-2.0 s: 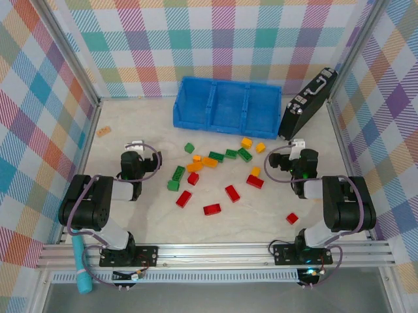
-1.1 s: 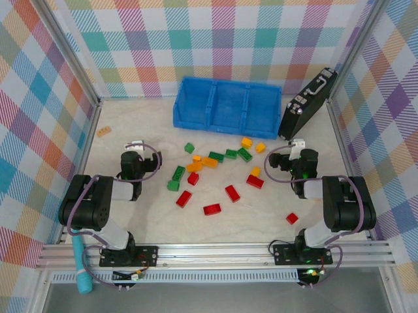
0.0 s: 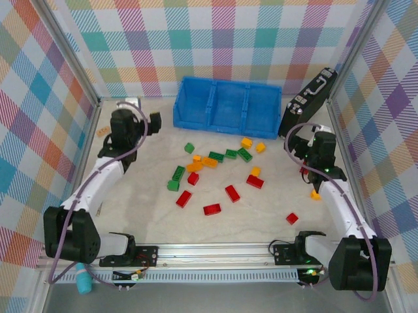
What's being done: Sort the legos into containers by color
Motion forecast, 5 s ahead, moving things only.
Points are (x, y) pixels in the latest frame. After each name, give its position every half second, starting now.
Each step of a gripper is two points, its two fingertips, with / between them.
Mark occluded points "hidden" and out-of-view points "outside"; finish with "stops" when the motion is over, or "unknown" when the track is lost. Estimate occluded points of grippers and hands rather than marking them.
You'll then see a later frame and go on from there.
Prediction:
red lego brick: (305, 169) (305, 169) (305, 169) (305, 168) (305, 167) (295, 153) (274, 116) (264, 115) (258, 119) (255, 122) hidden
robot's left gripper: (130, 115)/(155, 114) (130, 95)/(158, 99) (131, 97)/(160, 105) (133, 96)/(162, 104) (134, 97)/(162, 105) (135, 97)/(163, 105) (133, 97)/(161, 105) (134, 99)/(162, 107) (134, 99)/(162, 107) (130, 97)/(159, 106) (117, 98)/(149, 105)
robot's right gripper: (292, 139)/(315, 147) (301, 163)/(317, 176) (299, 161)/(314, 172) (303, 159)/(313, 165) (305, 161)/(311, 164) (290, 145)/(297, 147) (269, 105)/(276, 104) (257, 108)/(263, 107) (255, 113)/(262, 111) (252, 114)/(262, 113) (254, 136)/(265, 137)

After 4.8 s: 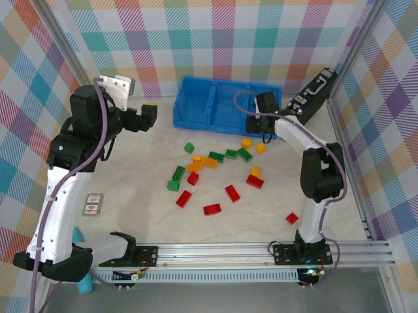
small yellow lego brick: (260, 147) (260, 147) (260, 147) (260, 147) (263, 149) (263, 150) hidden hidden hidden hidden (233, 121)
robot's left gripper: (121, 97)/(152, 105) (115, 99)/(147, 106) (108, 102)/(141, 108) (106, 101)/(139, 107) (106, 101)/(139, 107) (107, 104)/(139, 110) (101, 105)/(135, 112) (100, 106)/(134, 112) (107, 103)/(140, 110) (110, 101)/(142, 109) (111, 101)/(143, 109)
robot's right gripper: (251, 127)/(261, 127) (255, 141)/(267, 144) (257, 143)/(270, 148) (256, 145)/(270, 150) (261, 147)/(270, 150) (261, 147)/(268, 149) (249, 138)/(257, 138) (231, 106)/(238, 105) (225, 110)/(232, 108) (223, 116)/(231, 113) (218, 122)/(228, 117)

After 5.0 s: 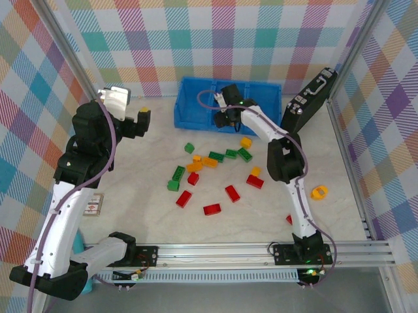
short green lego brick: (231, 154) (231, 154) (231, 154) hidden hidden hidden hidden hidden hidden (191, 121) (191, 121)
robot's left gripper: (111, 101)/(143, 109) (107, 102)/(140, 110) (108, 105)/(141, 113) (110, 106)/(142, 114) (110, 106)/(143, 114) (110, 106)/(143, 114) (109, 106)/(142, 116) (103, 108)/(137, 117) (103, 108)/(137, 117) (102, 104)/(136, 113) (110, 103)/(142, 113)
robot's right gripper: (218, 122)/(228, 117) (219, 135)/(227, 125) (223, 155)/(230, 145) (226, 159)/(232, 149) (229, 158)/(231, 154) (223, 144)/(226, 140) (191, 112)/(194, 107) (190, 116)/(193, 110) (188, 118)/(194, 109) (205, 118)/(213, 109) (238, 150)/(252, 145)

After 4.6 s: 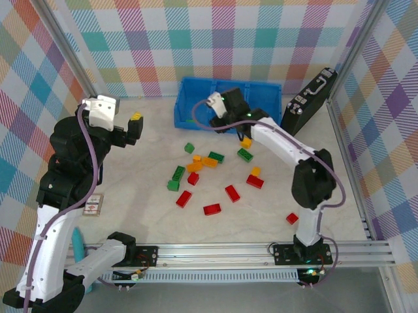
long green lego brick: (245, 155) (245, 155) (245, 155) (231, 136) (208, 104) (199, 104) hidden hidden hidden (190, 112) (190, 112)
robot's left gripper: (102, 104)/(136, 113) (112, 101)/(144, 110) (120, 102)/(150, 112) (138, 102)/(165, 112) (143, 103)/(168, 113) (141, 105)/(166, 114) (140, 106)/(165, 114) (138, 105)/(163, 113) (136, 107)/(162, 116) stops
robot's right gripper: (214, 122)/(223, 114) (239, 151)/(252, 146) (238, 157)/(251, 152) (242, 157)/(248, 155) (208, 103)/(213, 100) (196, 105)/(200, 101) (188, 116)/(193, 109) (188, 122)/(194, 112) (200, 126)/(211, 116) (210, 145)/(225, 140) (208, 154)/(224, 149)

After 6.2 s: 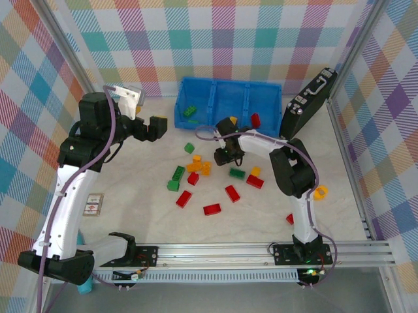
long green lego brick: (237, 173) (242, 189) (242, 190) (243, 190) (241, 187) (229, 169) hidden hidden (197, 116) hidden hidden
red lego brick: (255, 182) (270, 189) stops
robot's left gripper: (140, 109)/(164, 118) (141, 109)/(165, 118) (143, 110)/(167, 119) (143, 110)/(167, 119) (142, 109)/(166, 118) (140, 109)/(165, 118) (138, 108)/(163, 117) (139, 108)/(164, 117) (139, 109)/(164, 117) (154, 107)/(176, 112) (209, 131)/(228, 140)
robot's right gripper: (220, 162)/(229, 158) (226, 171)/(240, 166) (242, 183)/(257, 188) (236, 181)/(250, 189) (241, 188)/(247, 191) (217, 151)/(223, 150) (190, 115)/(195, 110) (194, 108)/(200, 102) (195, 114)/(205, 104) (240, 118)/(259, 110) (262, 148)/(284, 146)

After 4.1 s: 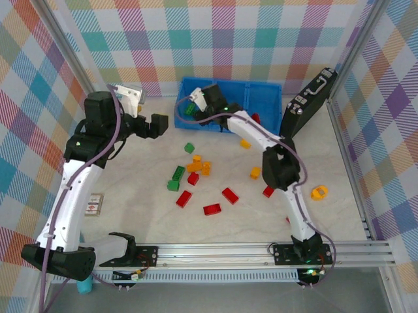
small yellow lego brick: (246, 142) (246, 142) (246, 142) (246, 142) hidden hidden hidden hidden hidden (229, 121) hidden
robot's left gripper: (141, 108)/(165, 116) (162, 109)/(183, 113) (215, 136)/(234, 146) (233, 141)/(252, 151) (238, 137)/(257, 145) (239, 140)/(252, 144) (239, 143)/(247, 146) (232, 107)/(241, 109) (220, 106)/(229, 107) (220, 111)/(233, 112) (237, 129)/(252, 136)
robot's right gripper: (200, 114)/(210, 104) (245, 128)/(265, 120) (267, 149)/(290, 148) (270, 182)/(291, 188) (271, 191)/(292, 198) (269, 190)/(290, 196) (265, 187)/(288, 192) (264, 185)/(285, 189) (260, 182)/(281, 187) (260, 183)/(280, 187) (263, 176)/(285, 178)

